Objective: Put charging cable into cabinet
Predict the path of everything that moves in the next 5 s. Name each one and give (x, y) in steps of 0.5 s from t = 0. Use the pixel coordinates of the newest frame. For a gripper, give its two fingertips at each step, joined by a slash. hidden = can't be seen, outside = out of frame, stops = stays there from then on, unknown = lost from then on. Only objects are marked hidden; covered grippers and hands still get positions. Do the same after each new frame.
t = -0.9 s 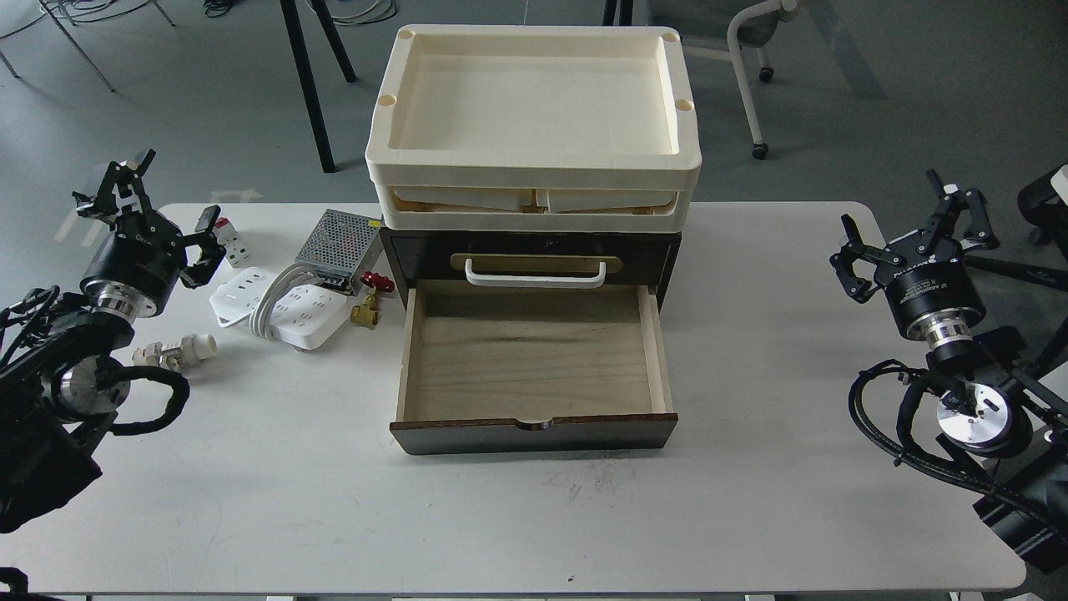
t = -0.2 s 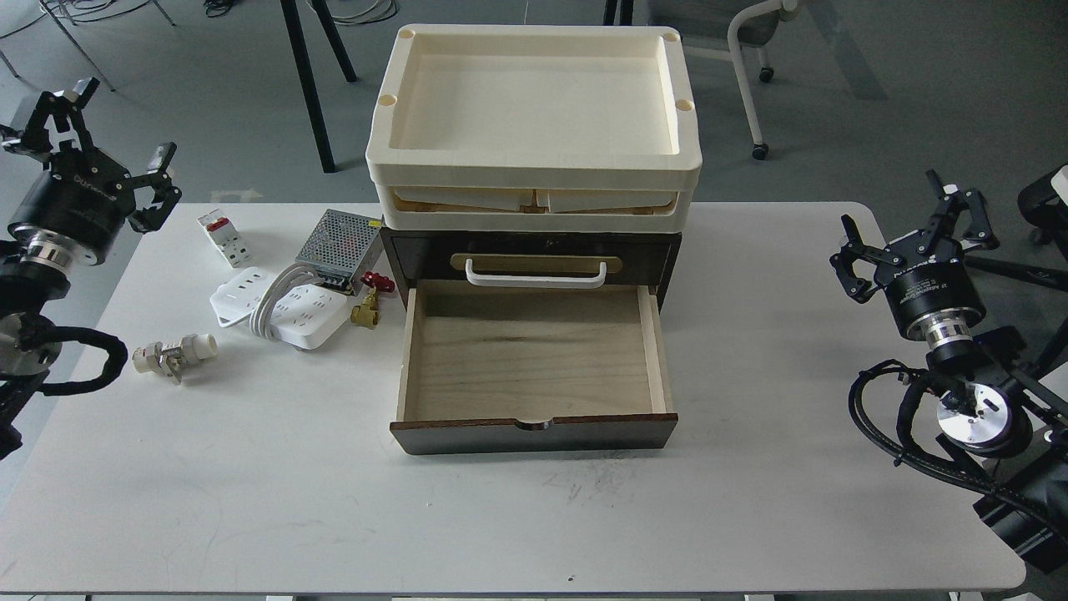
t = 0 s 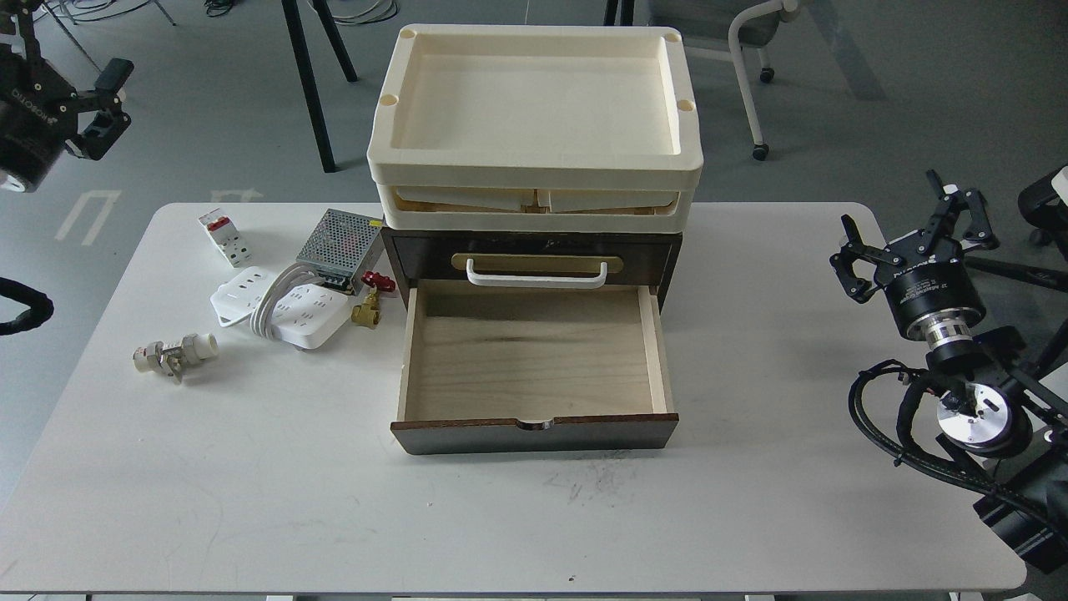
white power strip with coiled cable: (280, 307) (280, 307) (280, 307) (280, 307) (278, 304) (271, 294) (222, 233) (135, 78) (356, 56) (582, 169) (508, 348)
robot's left gripper: outside/(132, 63) (240, 108)/(198, 125) (311, 251)/(260, 232) (299, 281)/(266, 269) (281, 282)/(261, 275) (284, 273)/(273, 270) (218, 214)/(210, 213) (99, 31)/(98, 32) outside (628, 248)/(627, 246) (516, 342)/(516, 339)

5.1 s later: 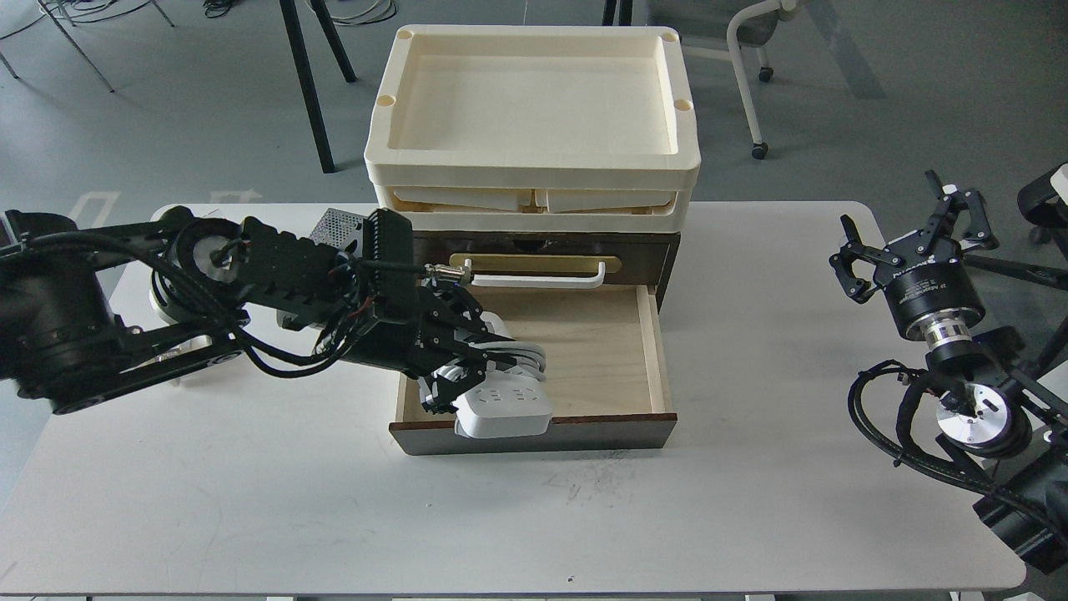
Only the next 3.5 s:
white power strip with coiled cable: (496, 379) (519, 364) (534, 359) (544, 347) (537, 360) stops
robot's left gripper: (512, 348)/(512, 345) (529, 329)/(528, 326) (543, 334)/(542, 329) (552, 323)/(550, 316) (555, 348)/(533, 293) (600, 109)/(558, 92) outside (108, 20)/(194, 76)

